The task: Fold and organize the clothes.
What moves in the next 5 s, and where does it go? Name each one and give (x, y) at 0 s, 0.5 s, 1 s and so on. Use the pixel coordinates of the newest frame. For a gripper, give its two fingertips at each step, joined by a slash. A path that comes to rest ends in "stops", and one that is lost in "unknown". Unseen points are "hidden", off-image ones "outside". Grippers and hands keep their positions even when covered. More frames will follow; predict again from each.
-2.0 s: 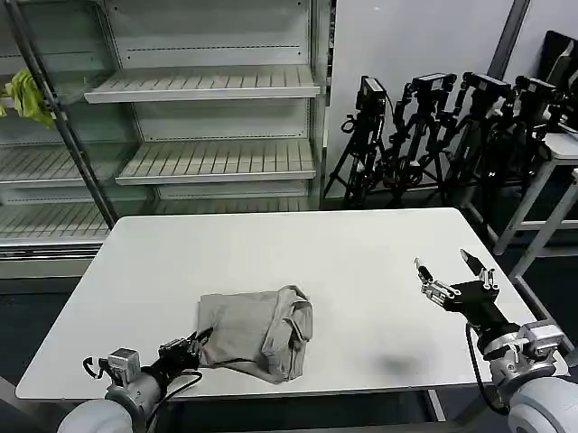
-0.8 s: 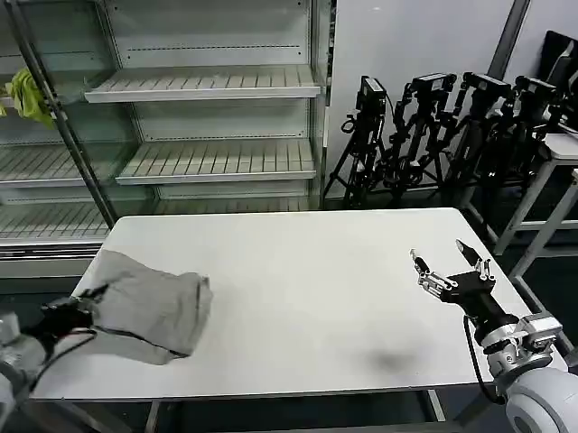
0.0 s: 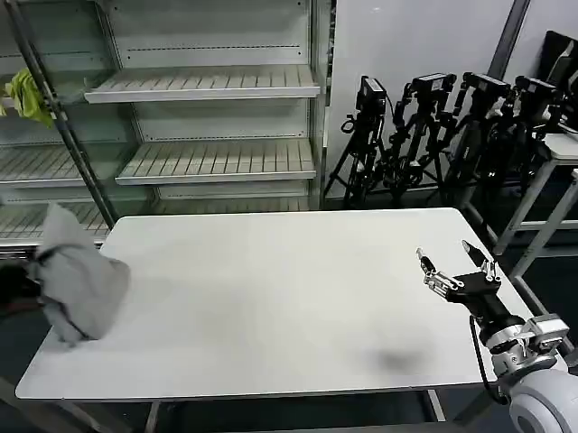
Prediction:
folded gray shirt: (79, 281) (116, 291) (152, 301) (188, 308) (222, 303) (248, 311) stops
robot's left gripper: (41, 239)/(43, 240) (145, 299)/(146, 300) (188, 300)/(190, 301) (218, 297)/(220, 298) (253, 291)/(255, 292) (265, 274)/(294, 286) (250, 256)/(281, 268) (179, 250)/(214, 258) (145, 265)/(183, 272) (140, 274)/(178, 281) (141, 278)/(177, 284)
robot's right gripper: (424, 248)/(462, 242) (434, 253)/(473, 247) (433, 260)/(473, 254) (424, 272)/(462, 266) (417, 282)/(455, 276) (414, 286)/(451, 279) (398, 291)/(434, 284) (325, 320)/(357, 310) (288, 355)/(319, 343) (285, 352)/(311, 341) (289, 345)/(305, 339)

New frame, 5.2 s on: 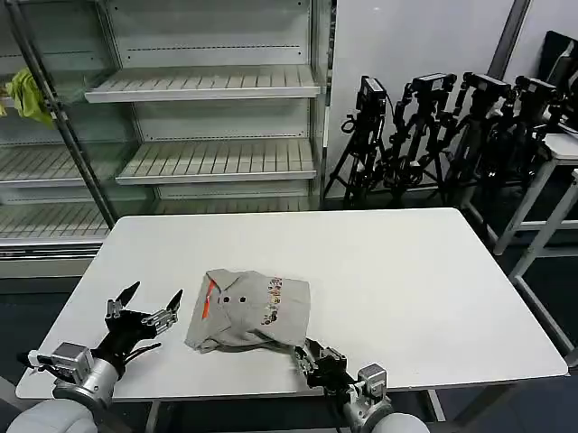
folded gray shirt: (251, 311) (255, 314) (267, 319) (281, 324) (287, 326) stops
robot's left gripper: (141, 280)/(177, 286) (145, 282)/(182, 287) (149, 280)/(186, 285) (154, 277)/(191, 283) (156, 276)/(193, 282) (155, 273)/(193, 280) (143, 257)/(184, 263) (124, 222)/(170, 231) (110, 205)/(159, 216) (112, 204)/(160, 215) (115, 206)/(163, 217)
robot's right gripper: (293, 343)/(305, 339) (311, 337)/(314, 336) (332, 330)/(332, 330) (347, 337)/(347, 337) (344, 347)/(375, 336) (353, 344)/(386, 333) (387, 284)/(425, 273) (456, 227)/(506, 218) (493, 211)/(551, 204) (499, 209)/(559, 201) (495, 209)/(553, 200)

